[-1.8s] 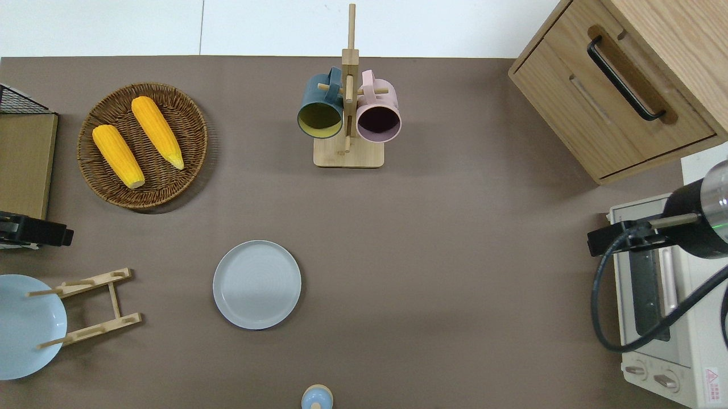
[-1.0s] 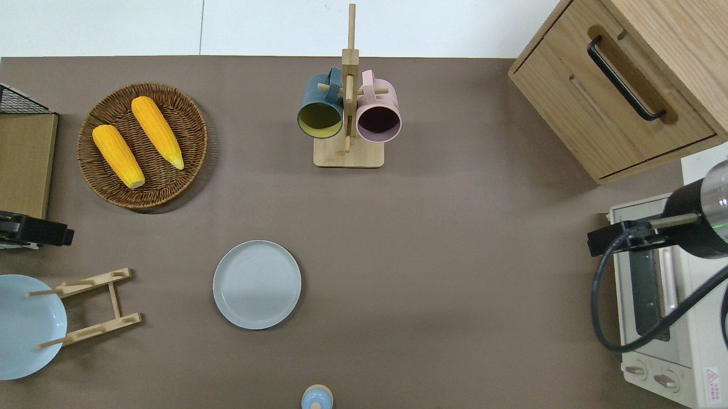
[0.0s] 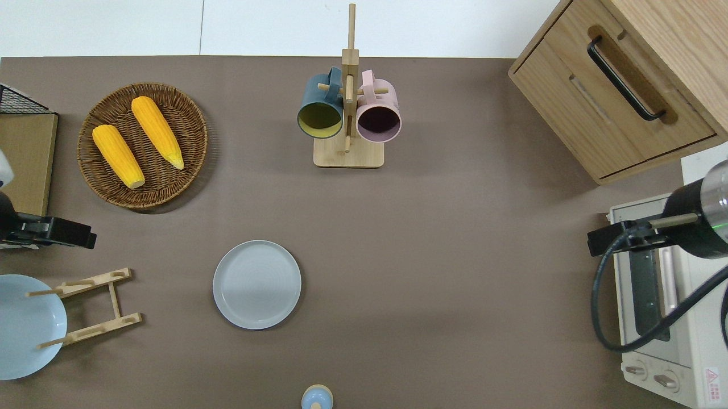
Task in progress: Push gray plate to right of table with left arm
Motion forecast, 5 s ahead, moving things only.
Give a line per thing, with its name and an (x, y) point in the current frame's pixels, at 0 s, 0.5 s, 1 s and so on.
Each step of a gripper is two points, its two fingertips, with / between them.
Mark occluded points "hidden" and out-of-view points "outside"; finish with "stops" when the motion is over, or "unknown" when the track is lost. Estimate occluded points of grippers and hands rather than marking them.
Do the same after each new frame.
gray plate: (257, 284) (257, 284) (257, 284) (257, 284) (257, 284) (257, 284) (257, 284) (258, 285) (258, 285) (271, 285) (306, 285)
robot's left gripper: (93, 242)/(35, 237) (141, 237)/(86, 236) (177, 248)/(127, 248) (209, 264)/(164, 263) (227, 279)/(185, 278) (233, 286)/(193, 285) (234, 287)/(198, 286) (220, 286)/(216, 286) (219, 285)/(218, 285) (231, 287)/(231, 287) (273, 291)/(273, 291)

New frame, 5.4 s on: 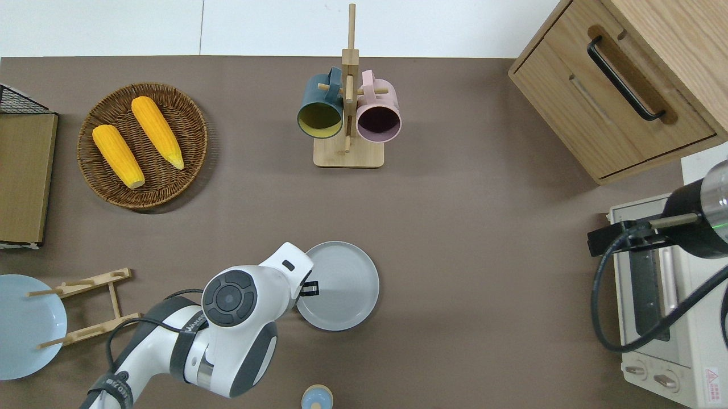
gray plate: (336, 285) (376, 282) (405, 280) (434, 277) (448, 276) stops
robot's left gripper: (296, 290)/(296, 290) (336, 289)/(335, 289) (366, 288)/(365, 288) (396, 288)/(396, 288) (407, 287)/(407, 287) (419, 284)/(400, 290) (426, 282)/(388, 293) (420, 279)/(380, 291) (387, 270)/(343, 281) (323, 269)/(274, 276) (250, 271)/(198, 277)

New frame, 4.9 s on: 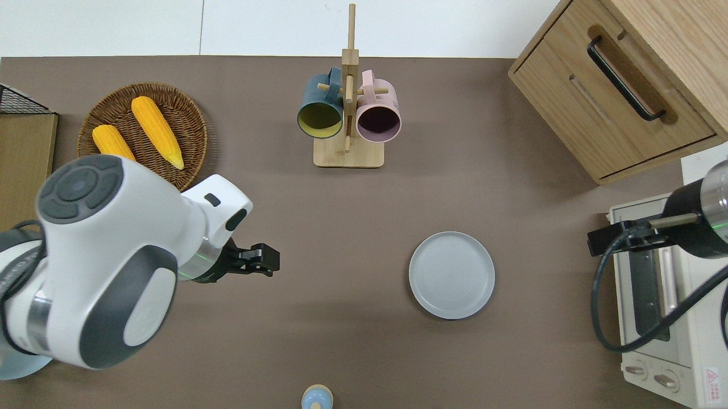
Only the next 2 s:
robot's left gripper: (268, 271)/(217, 277) (206, 267)/(152, 271) (141, 263)/(82, 261) (101, 257)/(41, 253) (92, 254)/(30, 249)

